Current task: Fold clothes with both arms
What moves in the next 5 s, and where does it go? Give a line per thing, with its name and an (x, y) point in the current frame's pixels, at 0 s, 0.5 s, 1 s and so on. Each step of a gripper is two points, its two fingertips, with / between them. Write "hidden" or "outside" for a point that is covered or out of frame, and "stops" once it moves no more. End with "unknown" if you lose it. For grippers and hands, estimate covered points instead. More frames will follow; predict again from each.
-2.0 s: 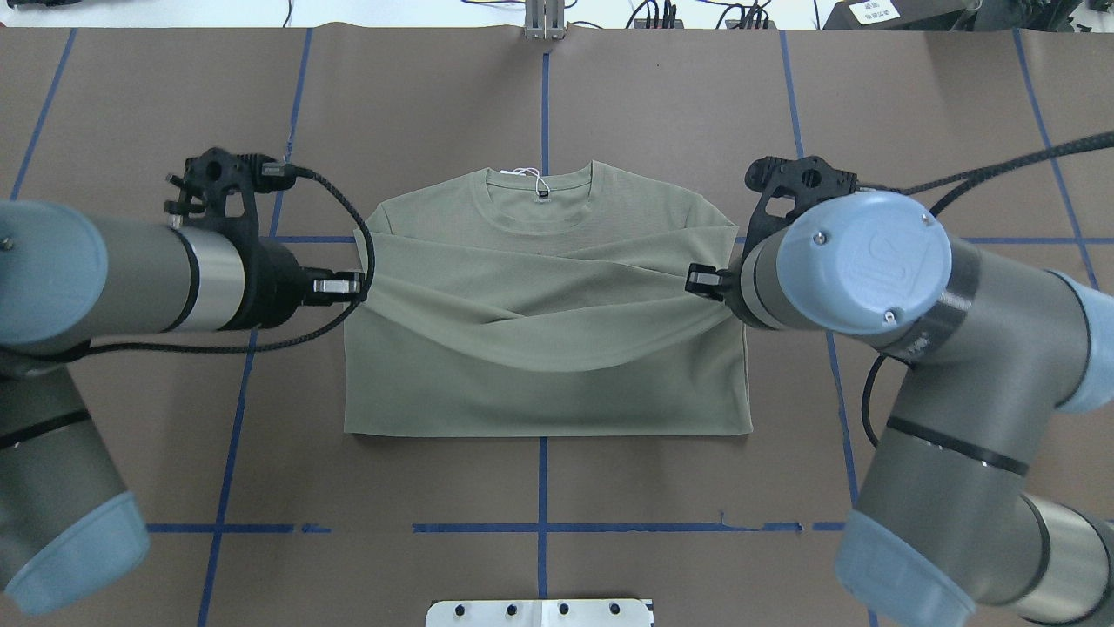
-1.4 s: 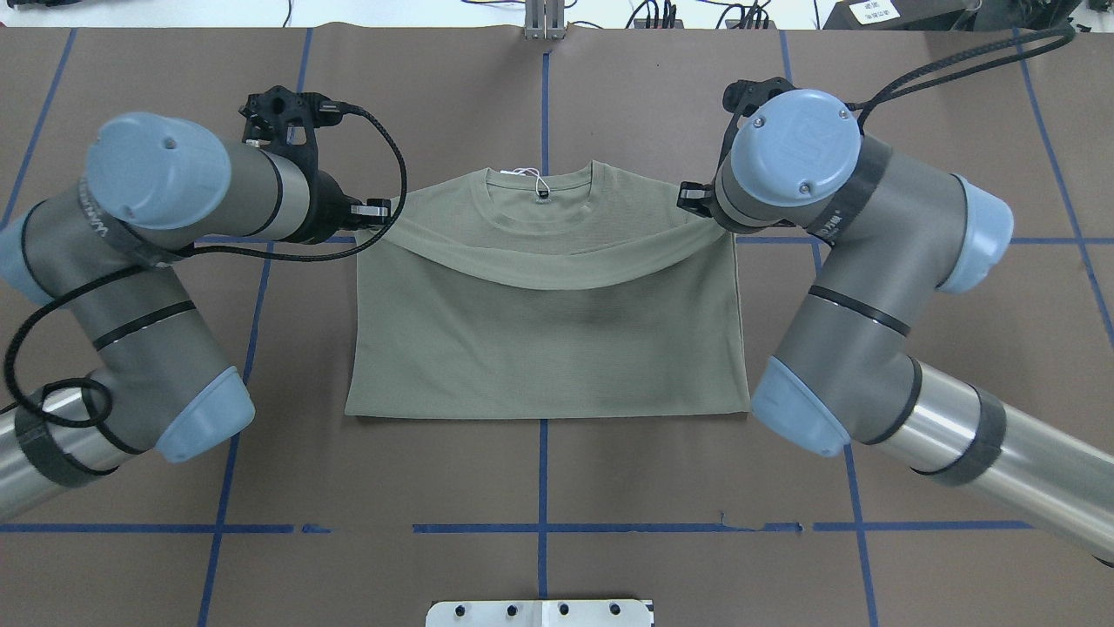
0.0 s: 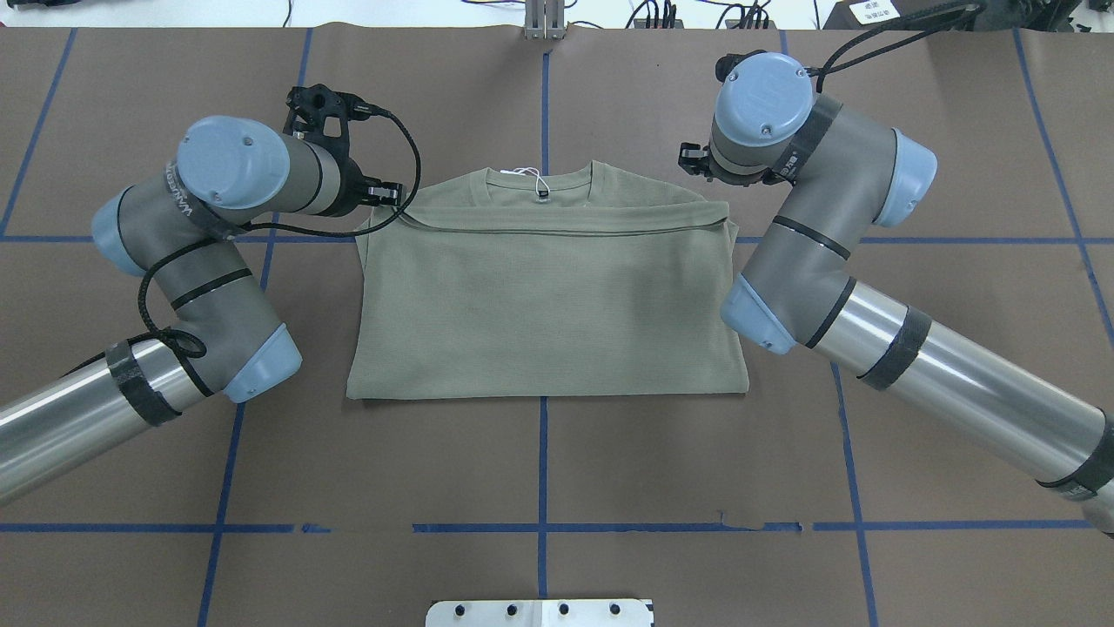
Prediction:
olive green shirt: (547, 291) (547, 291) (547, 291) (547, 291) (547, 291) (544, 290) (526, 285) (491, 254) (472, 238) (454, 225) (447, 219)
robot's left gripper: (363, 193)/(396, 198) (327, 225)/(386, 235) (341, 324)/(387, 325) (353, 361)/(395, 362) (358, 370)/(381, 370) (355, 375)/(356, 375) (312, 313)/(313, 313) (302, 156)/(303, 156) (297, 75)/(298, 76) (293, 60)/(330, 75) (281, 68)/(336, 90)
robot's right gripper: (712, 176)/(742, 180) (695, 174)/(759, 178) (693, 173)/(757, 177) (692, 173)/(756, 177) (691, 173)/(755, 177) (690, 173)/(754, 178) (689, 175)/(754, 179) (687, 176)/(751, 180) (684, 175)/(747, 180) (635, 173)/(697, 186) (572, 215)/(622, 234)

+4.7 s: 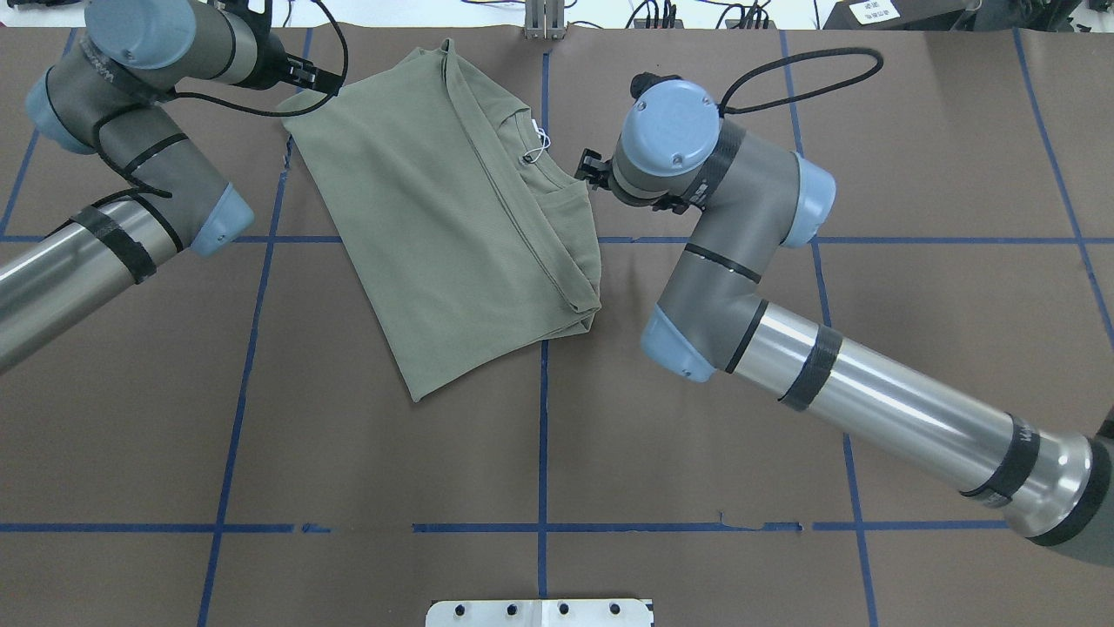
olive green shirt: (447, 219) (447, 219) (447, 219) (447, 219) (448, 220) (472, 245) (524, 309) (529, 320) (534, 331) stops
robot's left gripper: (287, 64)/(335, 83) (281, 72)/(336, 94) (283, 84)/(337, 105) (284, 87)/(337, 108) (281, 91)/(335, 112) (286, 94)/(339, 114) (288, 96)/(341, 117) (293, 96)/(346, 116) (298, 99)/(351, 120) (303, 108)/(355, 127) (308, 114)/(360, 133)
robot's right gripper: (600, 184)/(656, 203) (573, 229)/(620, 248) (582, 254)/(620, 269) (578, 263)/(609, 275) (588, 268)/(589, 269) (612, 305)/(613, 305) (637, 412)/(639, 413) (637, 453)/(641, 454) (606, 448)/(662, 452) (600, 468)/(667, 445) (608, 480)/(653, 459)

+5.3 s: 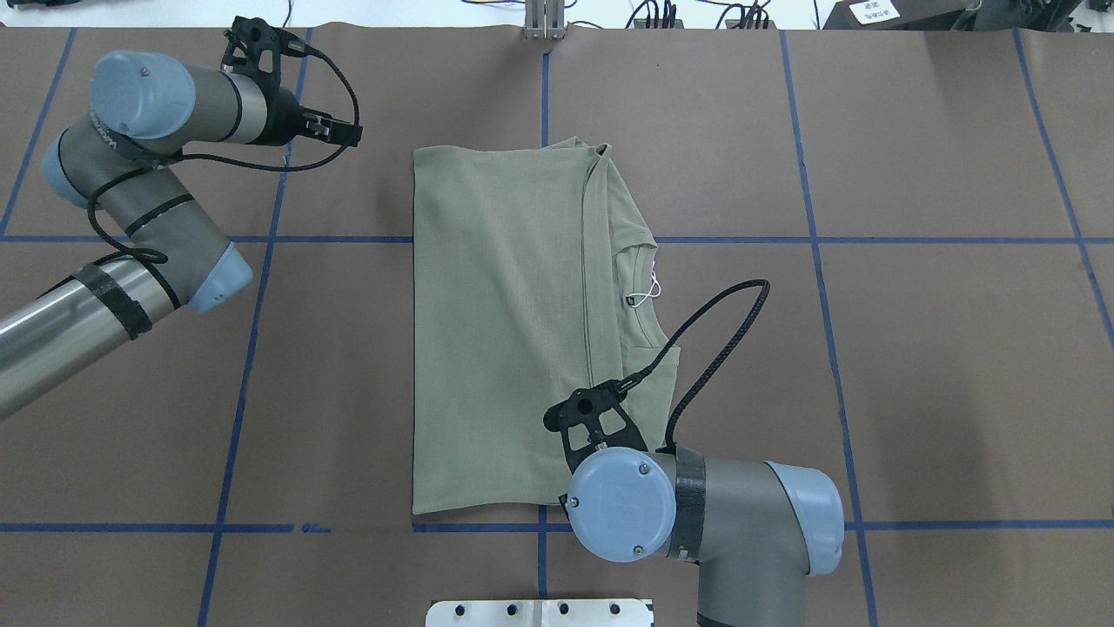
olive green shirt: (534, 331) (534, 331) (534, 331) (537, 333) (540, 335) (545, 340) (545, 340) (545, 340) (545, 340) (549, 340) (557, 341)
robot's left gripper: (308, 115)/(360, 134) (308, 116)/(360, 134) (309, 116)/(360, 135) (308, 116)/(360, 135) (310, 117)/(362, 136) (311, 118)/(362, 137) (308, 122)/(360, 141) (312, 124)/(363, 144) (323, 137)/(374, 155) stops
robot's right gripper: (602, 486)/(644, 465) (604, 484)/(633, 470) (615, 482)/(621, 480) (619, 485)/(619, 485) (666, 483)/(667, 483) (688, 510)/(690, 510) (633, 463)/(689, 458) (593, 369)/(661, 361) (607, 347)/(669, 334) (620, 363)/(681, 349) (645, 350)/(706, 334)

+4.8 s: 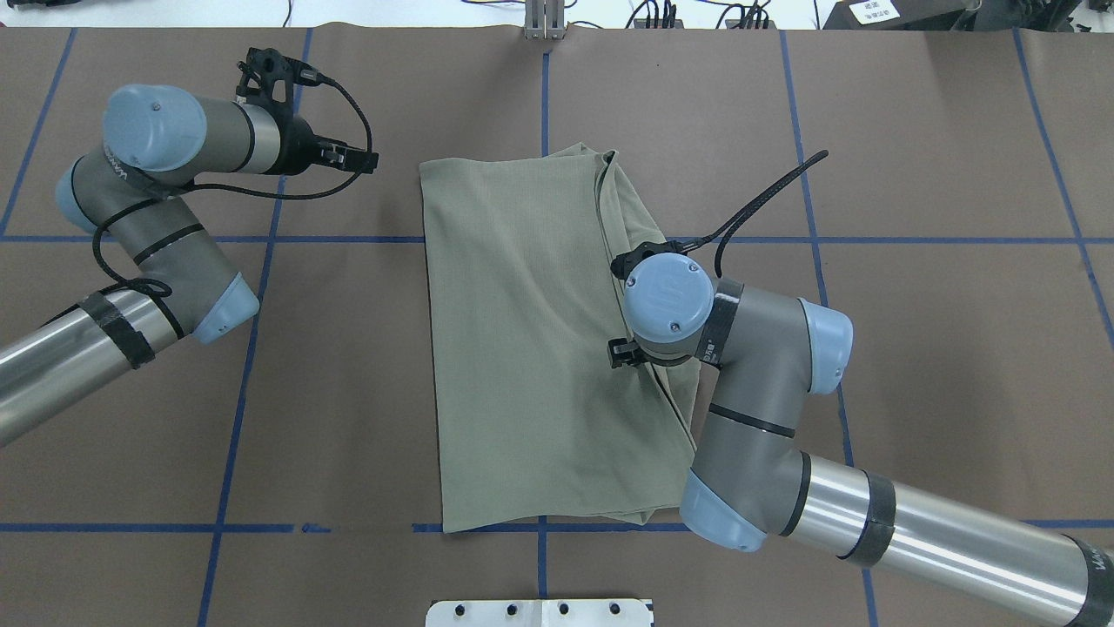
robot's left gripper: (325, 144)/(376, 161) (325, 147)/(376, 164) (325, 149)/(376, 166) (327, 148)/(378, 165) (352, 173)/(404, 179) (344, 299)/(395, 296) (362, 434)/(413, 420) (421, 500)/(470, 474) (445, 530)/(493, 505) (457, 526)/(501, 503) (457, 526)/(502, 503)
robot's right gripper: (636, 359)/(697, 343) (655, 335)/(716, 319) (686, 319)/(748, 302) (705, 286)/(767, 269) (661, 274)/(723, 272) (674, 335)/(733, 349) (682, 367)/(739, 391) (681, 370)/(738, 395) (677, 375)/(733, 399) stops

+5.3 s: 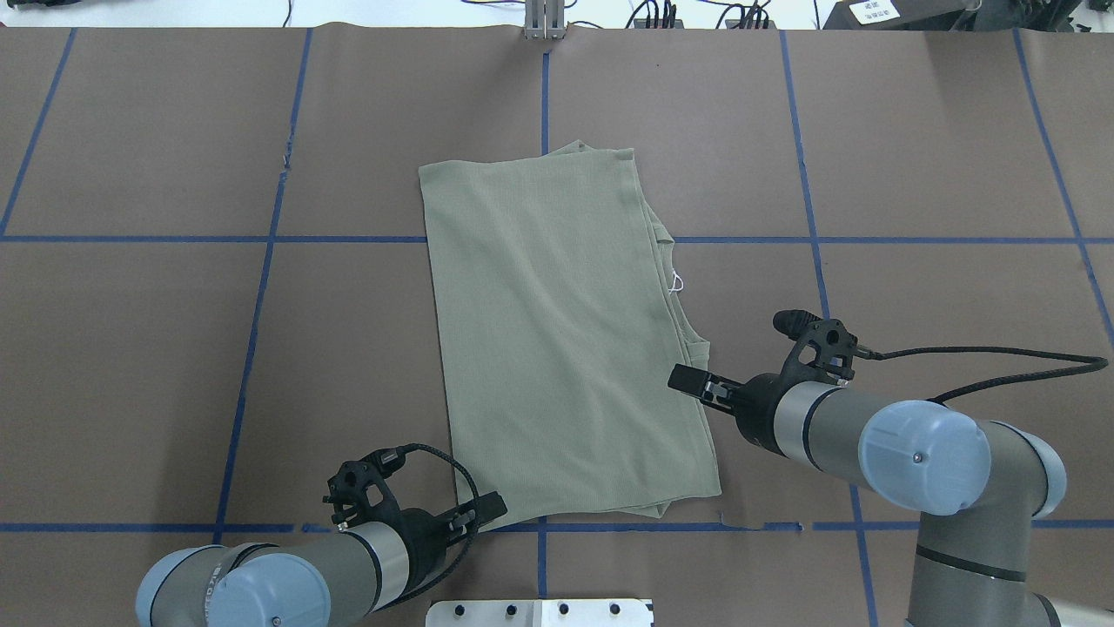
olive green shirt: (564, 340) (564, 340) (564, 340) (564, 340) (564, 340) (564, 340) (564, 340) (564, 340) (564, 340) (562, 343) (549, 382)
robot's left gripper: (458, 527)/(502, 504) (464, 523)/(498, 505) (466, 523)/(496, 507) (481, 514)/(484, 513) (481, 512)/(484, 511) (481, 513)/(484, 512) (481, 512)/(484, 511) (482, 513)/(485, 512) (482, 513)/(485, 512) (485, 508)/(488, 507) (454, 515)/(458, 514)
robot's right gripper: (673, 378)/(730, 402) (672, 379)/(729, 403) (672, 380)/(728, 404) (668, 391)/(725, 416) (650, 427)/(702, 460) (631, 459)/(683, 493) (634, 462)/(685, 494) (630, 456)/(674, 484) (631, 460)/(652, 474) (637, 464)/(640, 465) (634, 480)/(638, 482)

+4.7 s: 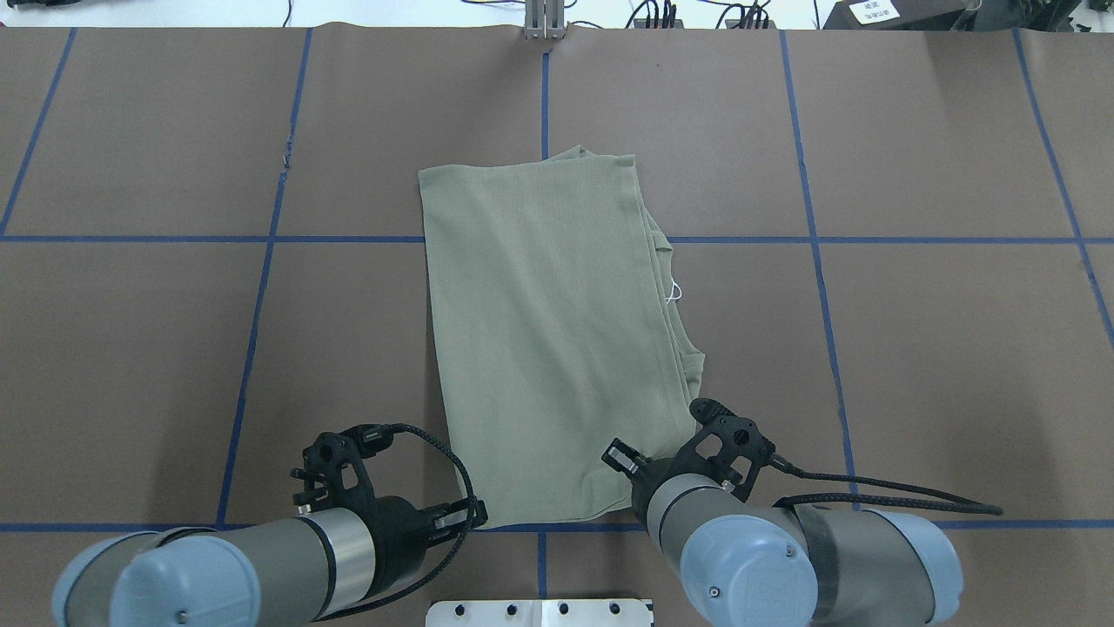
olive green shirt: (560, 345) (542, 403) (534, 381) (534, 356) (531, 341) stops
robot's left gripper: (480, 510)/(483, 509) (433, 524)/(437, 522) (443, 452)/(447, 452) (427, 291)/(431, 290) (418, 253)/(421, 252) (403, 254)/(432, 252) (371, 236)/(433, 242) (370, 235)/(431, 242) (369, 235)/(431, 242) (370, 236)/(431, 242) (348, 227)/(410, 235)
robot's right gripper: (634, 462)/(636, 464) (644, 496)/(648, 498) (625, 436)/(628, 438) (599, 315)/(601, 317) (579, 265)/(582, 266) (566, 249)/(591, 261) (527, 252)/(587, 274) (534, 298)/(596, 311) (588, 246)/(647, 253) (640, 181)/(700, 183) (615, 172)/(677, 176)

